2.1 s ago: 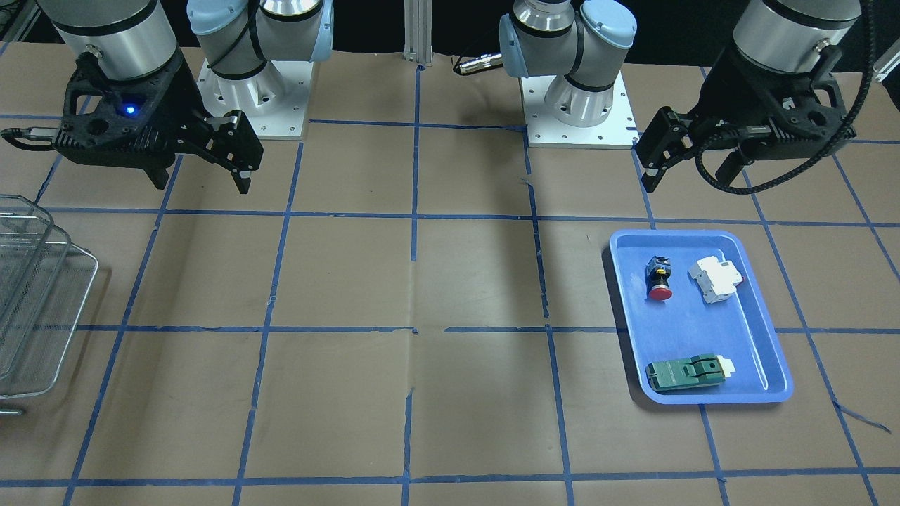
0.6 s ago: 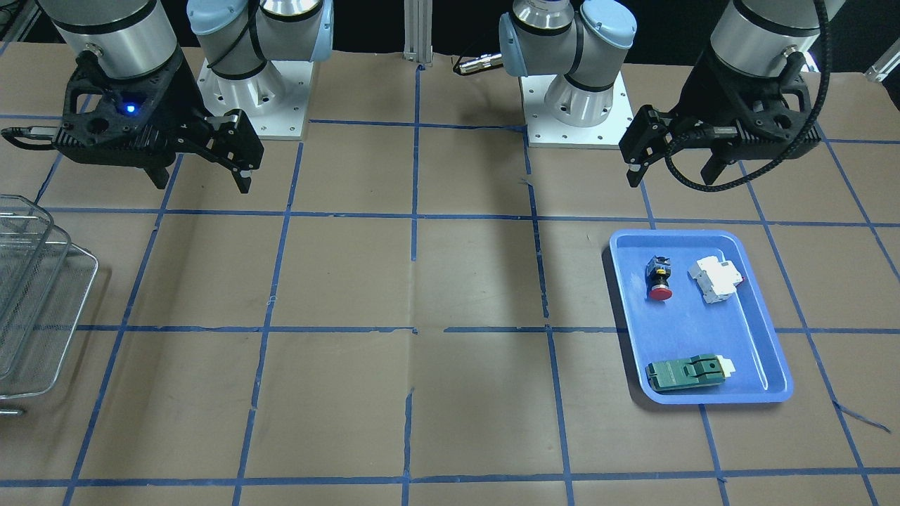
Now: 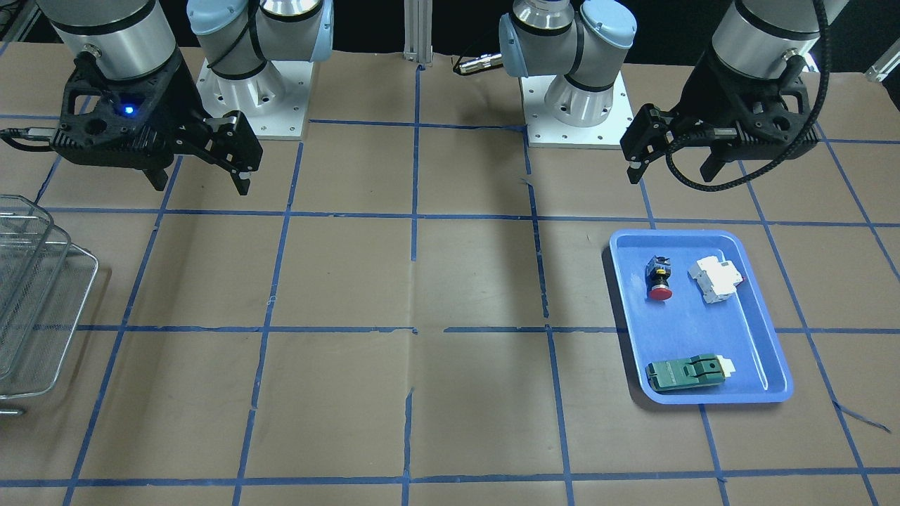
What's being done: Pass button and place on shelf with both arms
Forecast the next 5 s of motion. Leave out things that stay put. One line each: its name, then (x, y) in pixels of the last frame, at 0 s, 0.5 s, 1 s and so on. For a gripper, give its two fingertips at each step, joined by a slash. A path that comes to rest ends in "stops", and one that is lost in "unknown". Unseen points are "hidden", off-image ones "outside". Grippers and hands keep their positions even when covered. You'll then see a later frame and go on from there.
red-capped push button: (658, 278) (658, 278) (658, 278) (658, 278) (658, 278) (658, 278) (658, 278) (643, 273) (618, 263) (588, 252) (495, 211)
robot's left gripper: (702, 178)/(636, 180) (703, 177)/(637, 179) (702, 174)/(636, 174) (743, 212)/(689, 203) (713, 273)/(666, 263) (682, 290)/(638, 280) (682, 291)/(641, 281) (672, 289)/(656, 286) (680, 289)/(664, 286) (592, 264)/(579, 261) (454, 216)/(446, 208)
robot's right gripper: (242, 190)/(166, 186) (239, 192)/(164, 187) (239, 191)/(163, 186) (239, 191)/(164, 186) (239, 193)/(164, 188) (237, 192)/(162, 186) (233, 190)/(157, 184) (236, 187)/(160, 182) (236, 187)/(160, 182) (234, 188)/(158, 182) (202, 195)/(130, 190)

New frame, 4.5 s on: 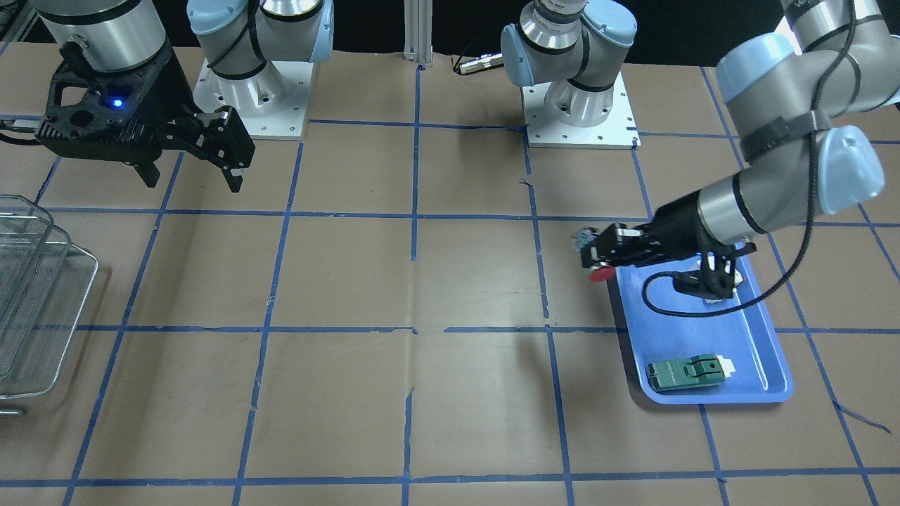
red-capped push button: (593, 254) (500, 214) (407, 173) (384, 170) (383, 170) (381, 166) stops
robot's left gripper: (601, 266)/(587, 263) (461, 219)/(452, 211) (384, 179)/(380, 164) (379, 187)/(378, 173) (375, 186)/(374, 172) (374, 184)/(372, 170) (373, 179)/(371, 164) stops
robot's right gripper: (234, 187)/(158, 182) (206, 194)/(134, 189) (154, 192)/(101, 188) (201, 134)/(175, 139) (251, 107)/(238, 116) (304, 101)/(291, 125) (317, 99)/(309, 137) (330, 109)/(322, 140) (361, 102)/(352, 135) (367, 106)/(358, 143) (368, 110)/(358, 146)

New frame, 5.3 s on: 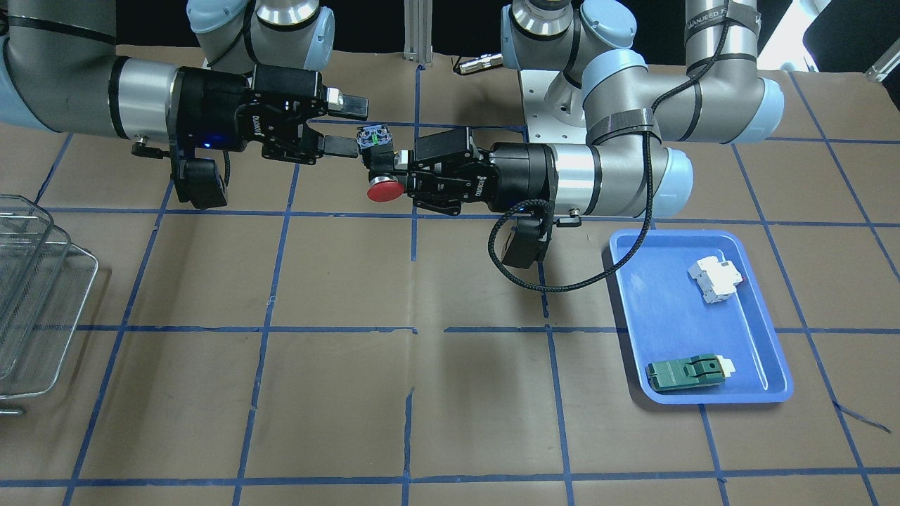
red-capped push button: (380, 163) (380, 163) (380, 163) (380, 163) (381, 162) (381, 162) (368, 165) (267, 188) (166, 210) hidden hidden
robot's left gripper: (373, 179)/(371, 163) (373, 179)/(371, 163) (373, 179)/(371, 163) (373, 179)/(371, 163) (373, 179)/(371, 163) (374, 181)/(373, 163) (390, 193)/(388, 150) (483, 260)/(475, 231) (607, 313)/(569, 307) (694, 275)/(632, 280) (698, 218)/(627, 224)
robot's right gripper: (368, 112)/(359, 147) (367, 113)/(360, 150) (367, 117)/(360, 155) (372, 129)/(365, 156) (375, 134)/(371, 148) (375, 134)/(371, 148) (373, 138)/(369, 152) (314, 167)/(305, 179) (163, 196)/(146, 201) outside outside

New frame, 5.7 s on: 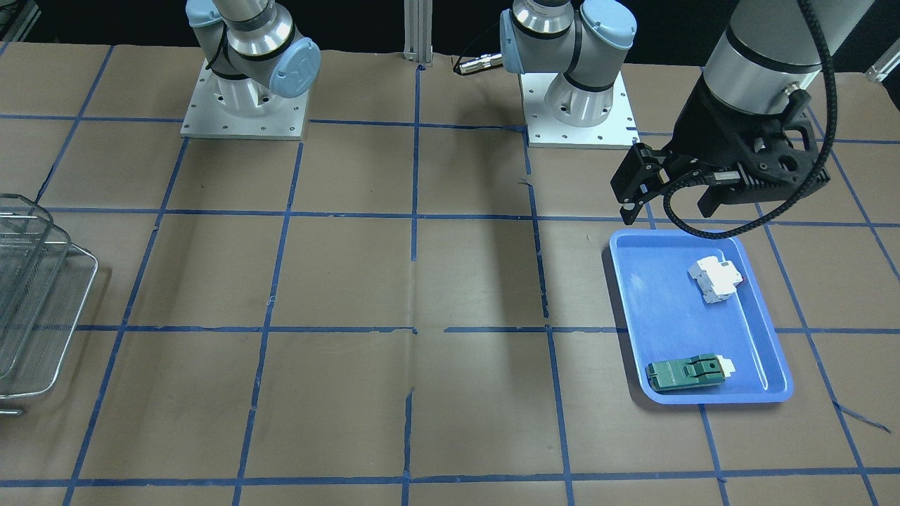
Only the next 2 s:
robot's left gripper: (701, 212)/(631, 219) (702, 211)/(633, 218) (704, 207)/(634, 213) (704, 203)/(633, 205) (695, 195)/(625, 196)
robot's right gripper: outside outside (42, 134)/outside (147, 136)/(71, 136) (212, 159)/(135, 159)

